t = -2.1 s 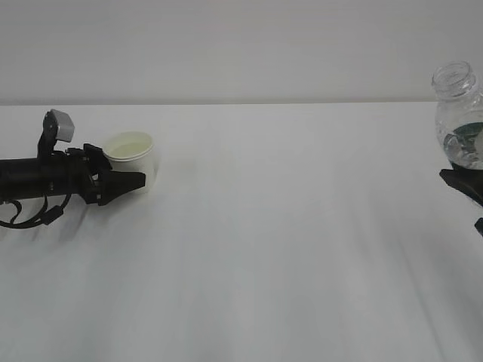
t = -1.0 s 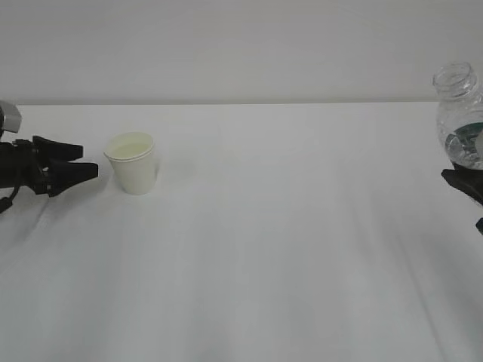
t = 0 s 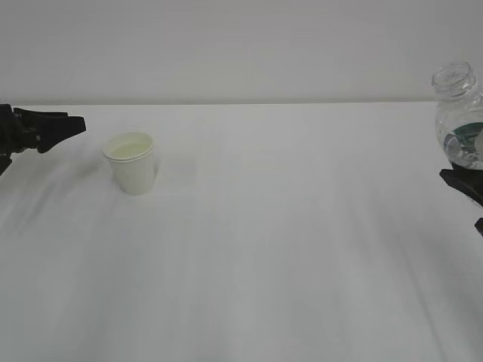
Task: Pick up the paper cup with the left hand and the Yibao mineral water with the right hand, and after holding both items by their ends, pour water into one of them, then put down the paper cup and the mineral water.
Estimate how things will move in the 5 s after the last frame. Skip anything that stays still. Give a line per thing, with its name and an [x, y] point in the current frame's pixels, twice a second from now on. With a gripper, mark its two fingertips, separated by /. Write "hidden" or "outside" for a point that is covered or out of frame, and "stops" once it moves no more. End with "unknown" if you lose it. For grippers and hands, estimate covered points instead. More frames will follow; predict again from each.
clear water bottle with green label: [468, 140] [469, 137] [461, 139] [467, 134] [479, 131] [479, 136] [479, 129] [480, 160] [474, 174] [460, 191] [453, 192]
robot's left gripper: [67, 119]/[80, 123] [86, 119]/[98, 120] [80, 96]/[92, 100] [79, 91]/[90, 95] [78, 87]/[89, 91] [72, 67]/[83, 72] stops
robot's right gripper: [448, 174]/[474, 142] [445, 171]/[474, 141] [442, 169]/[471, 142] [427, 167]/[457, 146] [461, 148]/outside [447, 155]/[478, 148] [446, 140]/[476, 135] [453, 171]/outside [442, 184]/[473, 179] [428, 205]/[457, 201] [424, 219]/[452, 212]

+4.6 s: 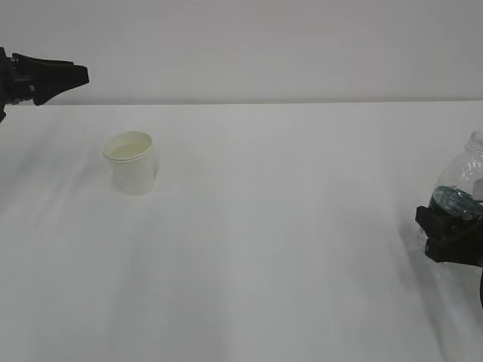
clear water bottle with green label: [456, 196] [451, 190] [444, 183] [439, 160] [435, 154] [430, 160] [429, 160] [427, 162] [426, 163] stops
robot's right gripper: [425, 216]/[453, 211] [423, 213]/[452, 206] [415, 204]/[442, 199] [409, 179]/[435, 174] [405, 178]/[430, 174] [402, 176]/[427, 172] [402, 176]/[427, 171] [400, 176]/[428, 170] [396, 180]/[430, 173] [391, 182]/[426, 174] [408, 178]/[446, 169]

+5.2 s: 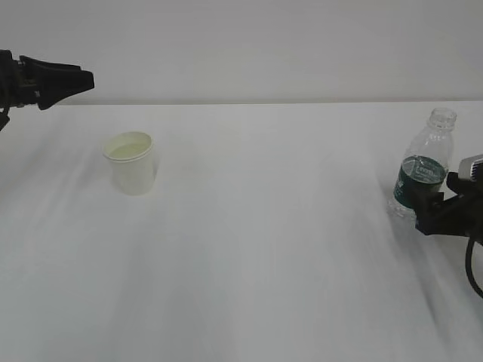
robot's left gripper: [80, 74]/[90, 79] [78, 67]/[88, 71] [63, 40]/[73, 37] outside outside outside outside [2, 118]/[18, 119] outside outside outside
robot's right gripper: [412, 190]/[450, 180] [432, 186]/[475, 176] [447, 171]/outside [459, 152]/outside [460, 152]/outside [461, 151]/outside [468, 151]/outside outside outside outside outside

